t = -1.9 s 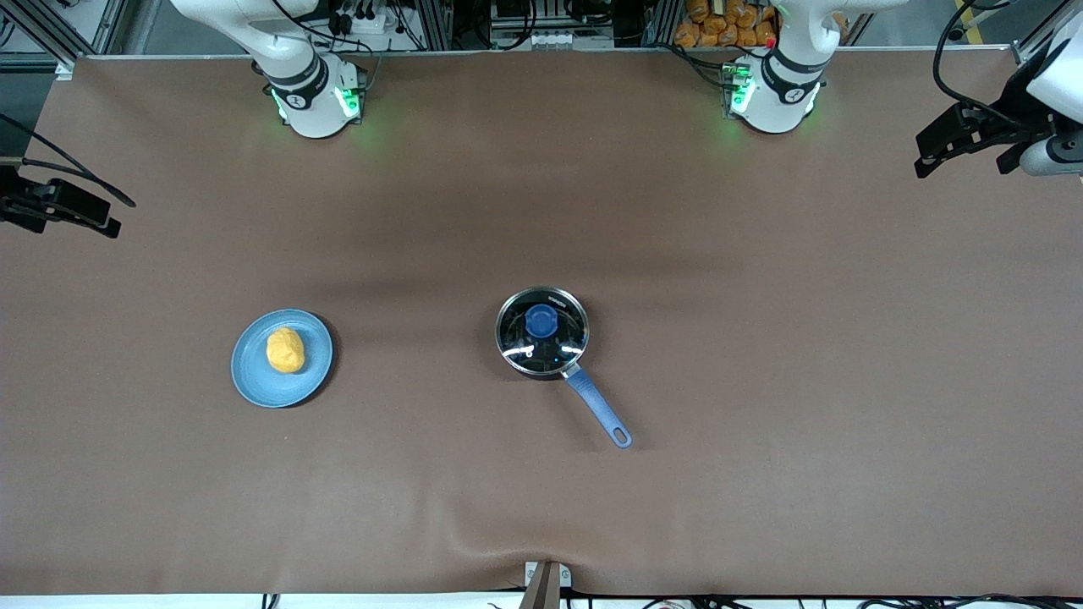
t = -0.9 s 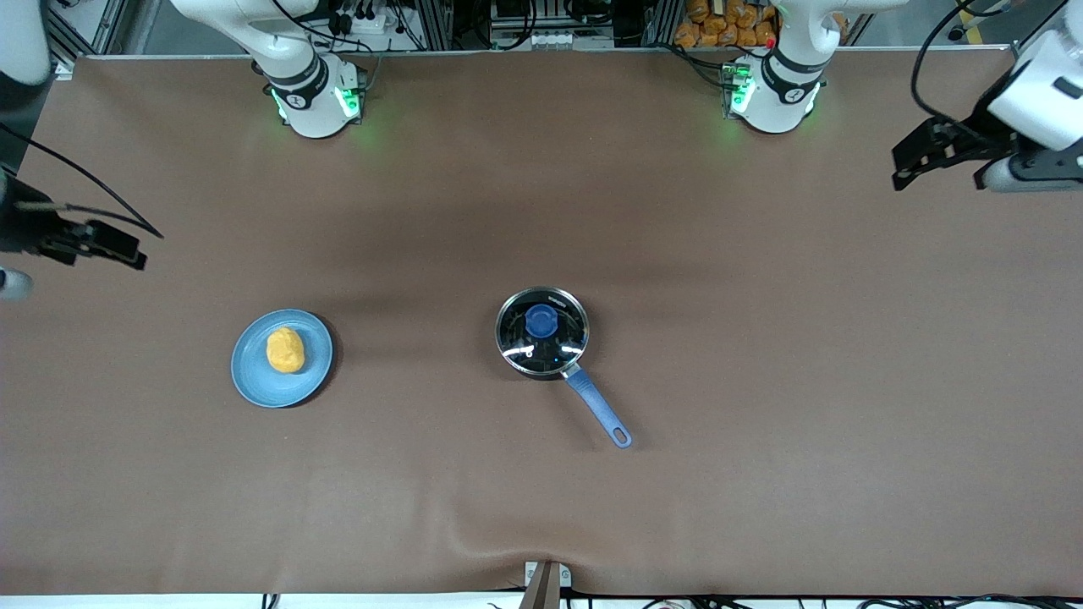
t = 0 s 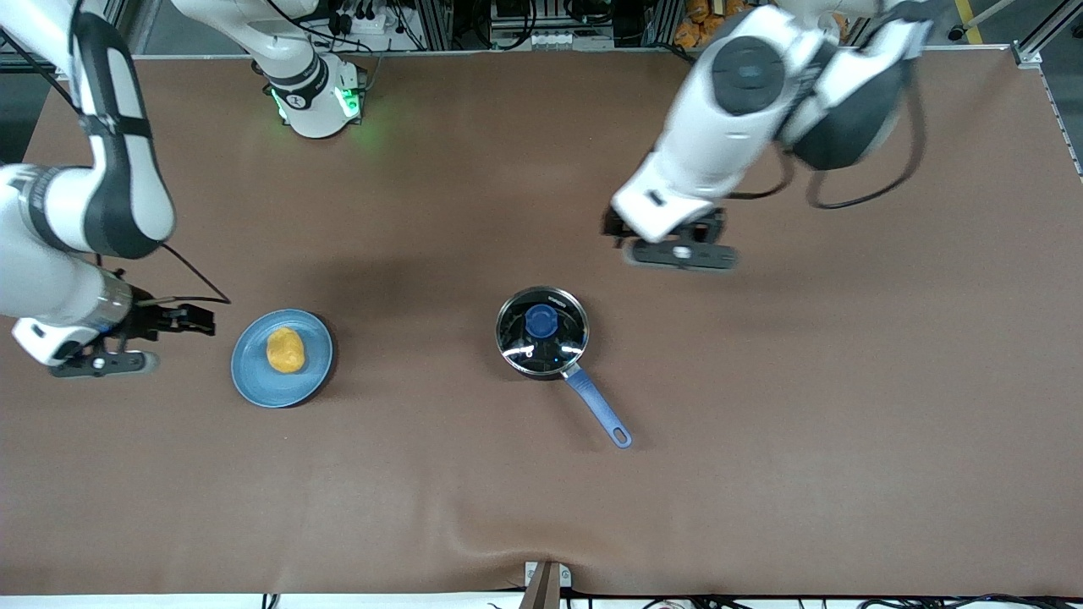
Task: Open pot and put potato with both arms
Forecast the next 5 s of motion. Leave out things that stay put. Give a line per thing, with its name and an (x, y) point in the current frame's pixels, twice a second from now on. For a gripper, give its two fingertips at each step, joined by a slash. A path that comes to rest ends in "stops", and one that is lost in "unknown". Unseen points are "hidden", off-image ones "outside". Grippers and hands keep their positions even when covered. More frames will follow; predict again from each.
yellow potato: (286, 350) (286, 350) (286, 350) (286, 350) (285, 354) (299, 359) (338, 359) (366, 357) (391, 355) (425, 352) (476, 346)
glass lid with blue knob: (541, 330) (541, 330) (541, 330) (541, 330) (541, 330) (541, 330) (541, 330) (544, 330) (546, 330) (574, 331) (650, 334)
robot's left gripper: (618, 244)/(678, 249) (538, 275)/(592, 274) (515, 307)/(566, 304) (513, 321)/(563, 320) (516, 323)/(565, 324) (522, 327)/(570, 328) (522, 327)/(568, 327) (525, 327)/(560, 327) (522, 327)/(553, 327) (548, 327)/(582, 326) (637, 338)/(675, 335)
robot's right gripper: (158, 335)/(210, 330) (225, 354)/(272, 347) (255, 356)/(299, 350) (263, 357)/(303, 351) (271, 359)/(299, 355) (283, 366)/(312, 364) (329, 364)/(358, 364) (349, 360)/(379, 363) (384, 356)/(412, 361) (409, 350)/(438, 356) (474, 334)/(503, 340)

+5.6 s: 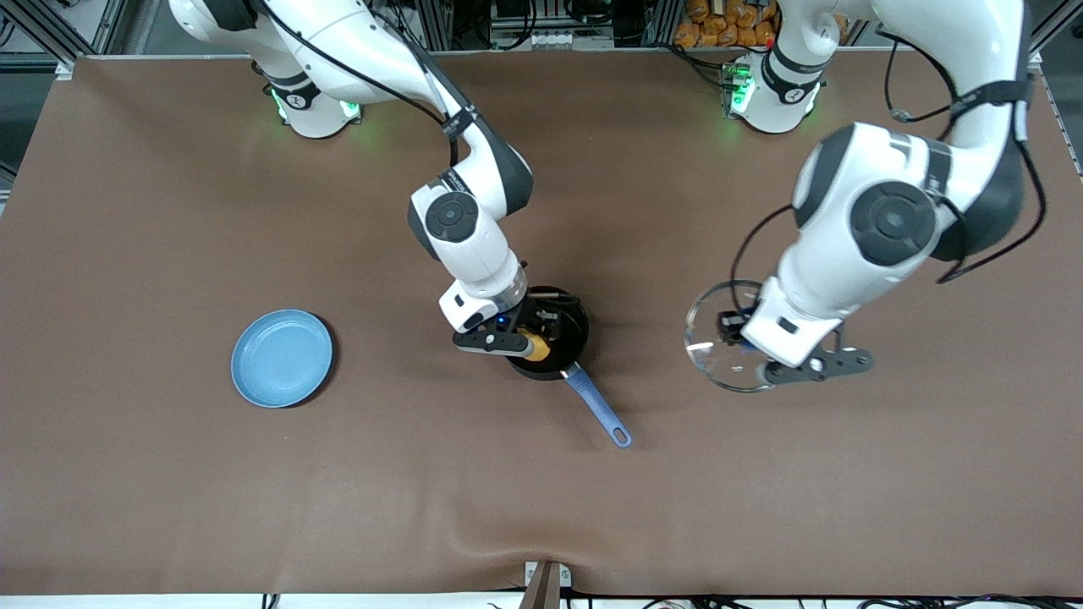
glass lid with blue knob: (736, 337) (768, 348) (783, 360) (784, 368) (799, 370) stops
robot's left gripper: (731, 340)/(769, 335) (776, 352)/(810, 349) (773, 366)/(805, 366) (774, 373)/(804, 374) (792, 370)/(822, 373) (791, 371)/(833, 379) (800, 370)/(855, 381) (857, 319)/(924, 325) (886, 287)/(956, 286) (900, 267)/(972, 266) (913, 238)/(986, 236)
robot's right gripper: (521, 340)/(549, 343) (532, 342)/(560, 342) (539, 338)/(566, 338) (530, 340)/(570, 340) (519, 347)/(564, 348) (452, 327)/(502, 332) (369, 336)/(421, 346) (255, 332)/(312, 337) (172, 304)/(236, 307) (103, 282)/(168, 286) (67, 275)/(132, 279)

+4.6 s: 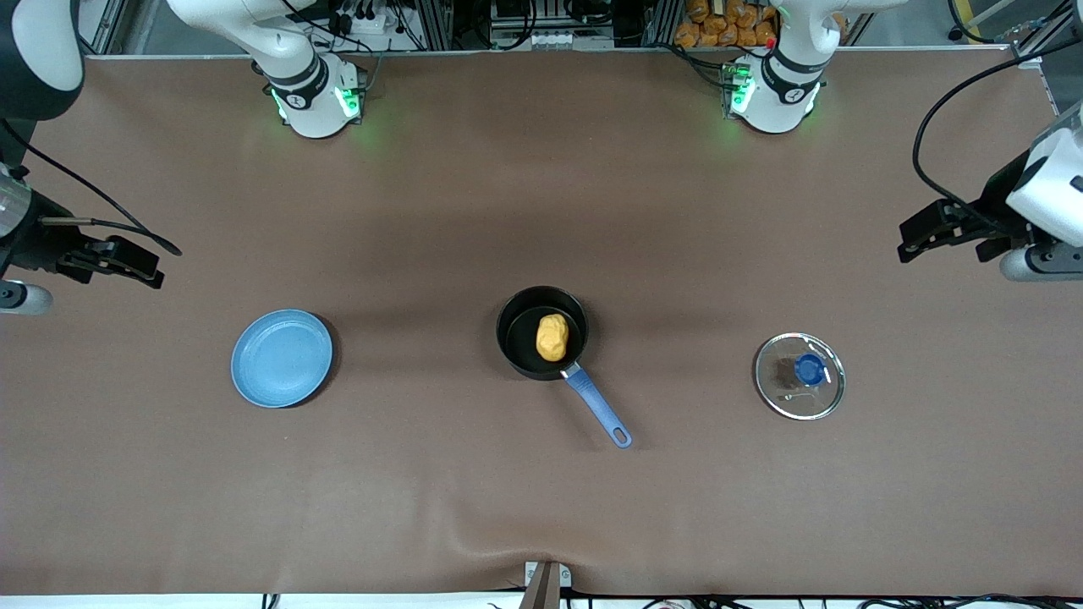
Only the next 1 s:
robot's left gripper: (903, 257)/(975, 256) (911, 232)/(985, 230) (914, 208)/(988, 205)
robot's right gripper: (94, 278)/(159, 283) (57, 275)/(123, 278) (49, 274)/(116, 277)

